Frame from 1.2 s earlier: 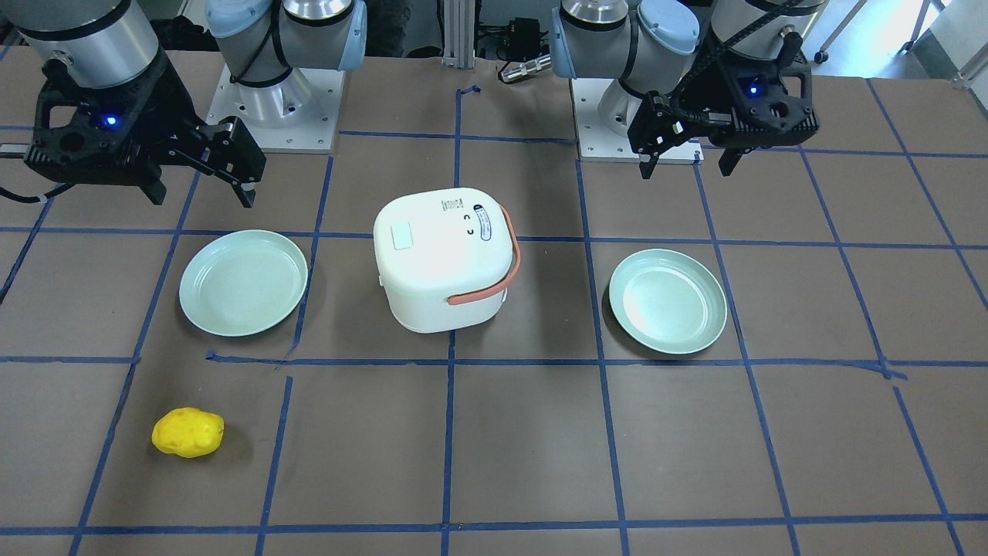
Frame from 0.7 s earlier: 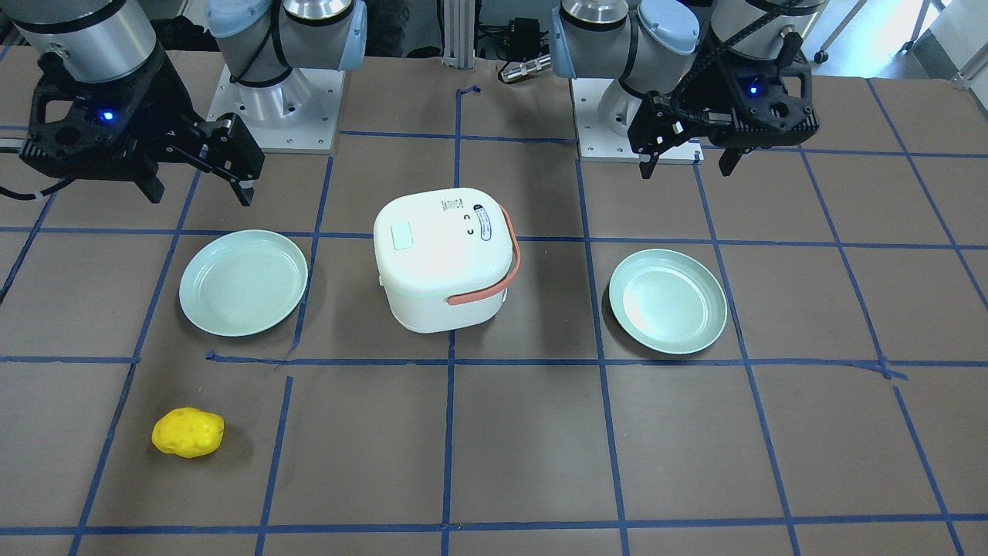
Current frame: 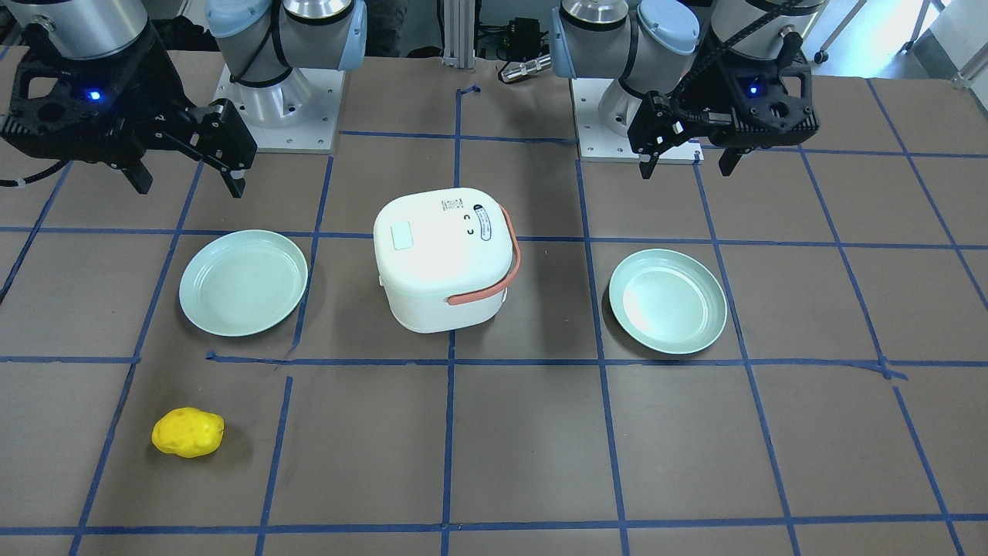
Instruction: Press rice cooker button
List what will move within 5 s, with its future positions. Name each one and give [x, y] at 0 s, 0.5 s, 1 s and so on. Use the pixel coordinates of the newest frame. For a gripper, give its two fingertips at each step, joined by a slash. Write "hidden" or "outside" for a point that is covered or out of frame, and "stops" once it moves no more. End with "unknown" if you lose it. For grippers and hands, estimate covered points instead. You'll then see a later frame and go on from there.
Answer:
robot's right gripper: [236, 192]/[150, 187] [238, 191]/[153, 185] [242, 191]/[173, 188] [297, 188]/[290, 189] [349, 206]/[349, 206] [377, 231]/[377, 231] [394, 235]/[394, 235] [396, 237]/[396, 237] [396, 237]/[396, 237] [399, 203]/[396, 203] [376, 190]/[318, 193]

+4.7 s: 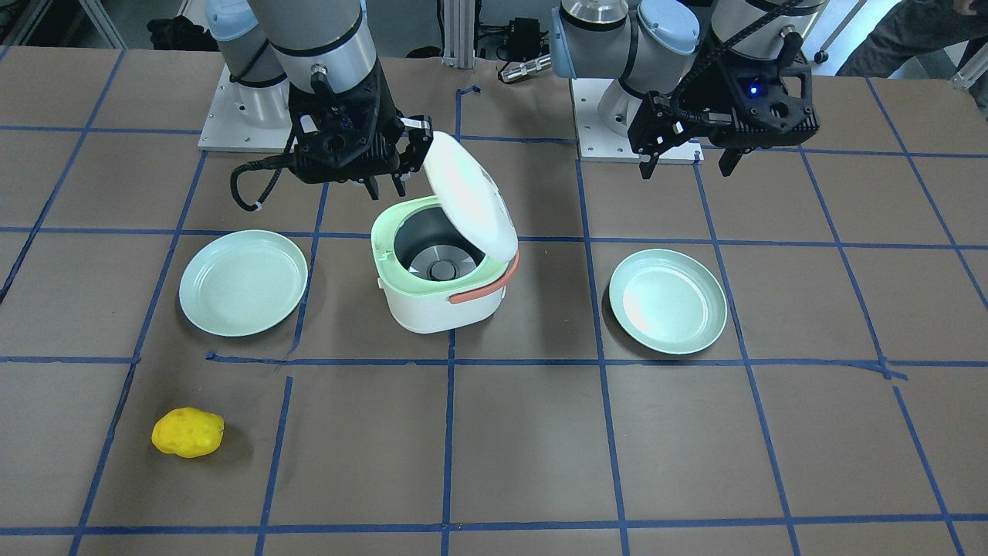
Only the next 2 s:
robot's right gripper: [396, 194]/[379, 196] [359, 193]/[278, 195] [270, 209]/[184, 204] [244, 209]/[157, 203] [242, 205]/[156, 199]

